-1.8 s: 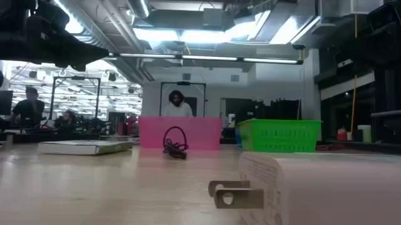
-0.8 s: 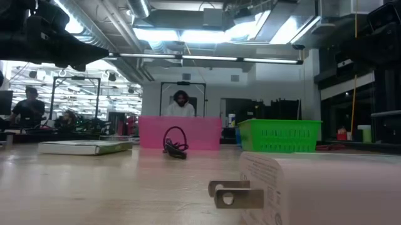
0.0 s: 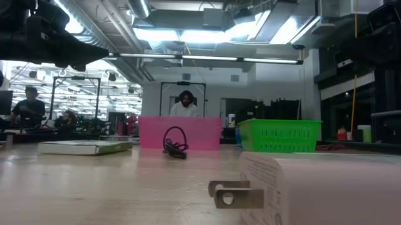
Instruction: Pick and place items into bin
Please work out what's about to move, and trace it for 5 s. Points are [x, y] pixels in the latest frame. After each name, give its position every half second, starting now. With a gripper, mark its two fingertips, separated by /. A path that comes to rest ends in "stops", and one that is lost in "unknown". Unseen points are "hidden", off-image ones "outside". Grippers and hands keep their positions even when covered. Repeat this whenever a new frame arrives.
robot's left gripper: [108, 54]/[107, 54] [108, 54]/[107, 54] [108, 54]/[107, 54] [108, 54]/[107, 53] [108, 54]/[107, 54] [114, 48]/[114, 48] [120, 35]/[120, 35] [120, 50]/[120, 50] [112, 51]/[112, 51] [103, 66]/[103, 66] [90, 92]/[90, 92]
robot's right gripper: [337, 49]/[337, 49] [337, 49]/[337, 49] [337, 49]/[337, 49] [337, 49]/[337, 49] [332, 50]/[332, 50] [311, 33]/[311, 33] [282, 27]/[282, 27] [264, 20]/[264, 20] [246, 33]/[246, 33] [232, 22]/[232, 22] [196, 40]/[196, 40]

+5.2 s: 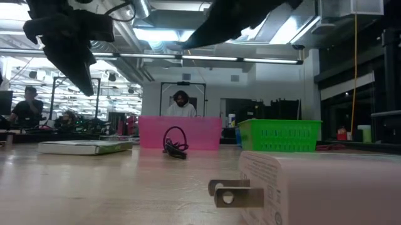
robot's left gripper: [90, 97]/[90, 97] [89, 112]/[89, 112] [91, 124]/[91, 124] [93, 126]/[93, 126] [85, 140]/[85, 140] [92, 135]/[92, 135] [98, 136]/[98, 136] [97, 140]/[97, 140] [96, 145]/[96, 145] stops
robot's right gripper: [181, 51]/[181, 51] [167, 73]/[167, 72] [165, 72]/[165, 70] [164, 68]/[164, 67] [165, 67]/[164, 66] [165, 67]/[164, 66] [165, 68]/[164, 67] [166, 69]/[165, 67] [160, 76]/[159, 74] [138, 78]/[140, 68] [99, 109]/[103, 95]

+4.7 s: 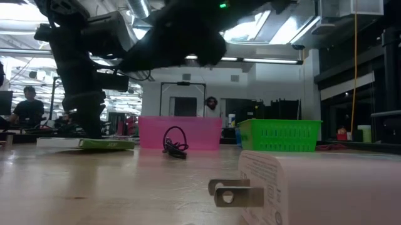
flat white box: [85, 144] [85, 144] [85, 144] [84, 143] [83, 140] [82, 133] [82, 126] [103, 102] [130, 73] [191, 59] [232, 69]
robot's left gripper: [94, 146]/[94, 146] [93, 147]/[93, 147] [93, 147]/[93, 147] [97, 148]/[97, 148] [99, 147]/[99, 147] [104, 146]/[104, 146] [106, 145]/[106, 145] [116, 128]/[116, 128] [127, 80]/[127, 80] [125, 72]/[125, 72] [126, 72]/[126, 72]
robot's right gripper: [120, 75]/[123, 66] [93, 125]/[99, 108] [96, 145]/[102, 127] [91, 156]/[97, 138] [98, 146]/[103, 127] [101, 141]/[105, 125] [104, 135]/[104, 134] [117, 108]/[118, 107] [147, 76]/[147, 76] [204, 64]/[204, 63] [237, 70]/[237, 69]

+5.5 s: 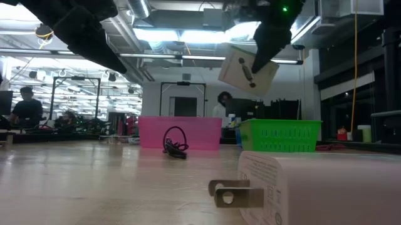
flat white box: [249, 71] [251, 78] [252, 81] [252, 84] [254, 90] [259, 106] [254, 103] [253, 109] [255, 111] hidden hidden
robot's right gripper: [253, 74]/[253, 74] [253, 80]/[253, 80] [253, 83]/[253, 83] [252, 83]/[252, 83] [252, 88]/[253, 88] [256, 104]/[257, 104] [251, 103]/[252, 104] [249, 112]/[250, 113] [252, 114]/[253, 115] [248, 112]/[256, 116] [249, 101]/[256, 105]

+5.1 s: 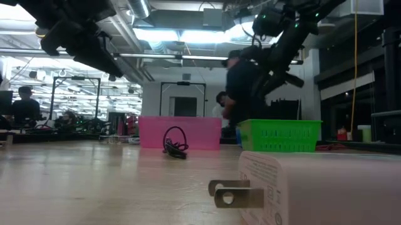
red bundled cable: [327, 148] [327, 148] [327, 148] [327, 148] [327, 148] [327, 148] [327, 148] [327, 148] [330, 147] [334, 147] [336, 146]
robot's left gripper: [121, 76]/[121, 76] [121, 77]/[121, 77] [121, 77]/[121, 77] [122, 76]/[122, 76] [130, 67]/[130, 67] [137, 58]/[137, 58] stops
robot's right gripper: [251, 95]/[255, 97] [254, 78]/[254, 78] [283, 95]/[283, 95] [304, 101]/[304, 101] [326, 115]/[326, 114] [327, 133]/[323, 131] [331, 140]/[326, 137] [330, 150]/[325, 147] [324, 151]/[320, 149] [318, 151]/[318, 150] [319, 146]/[319, 146]

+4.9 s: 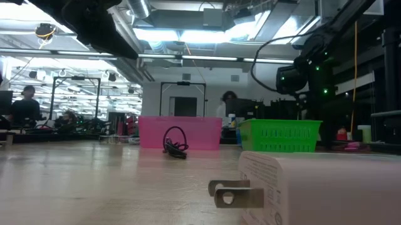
red bundled cable: [336, 146] [335, 147] [335, 147] [335, 147] [336, 146] [333, 137] [323, 115] [303, 92] [275, 70] [251, 59] [219, 64]
robot's right gripper: [321, 148]/[321, 148] [316, 142]/[316, 142] [317, 142]/[316, 142] [316, 149]/[314, 148] [316, 153]/[315, 152] [318, 148]/[318, 148] [306, 117]/[306, 117] [290, 92]/[290, 92] [261, 55]/[261, 55] [240, 53]/[240, 53] [208, 58]/[208, 58]

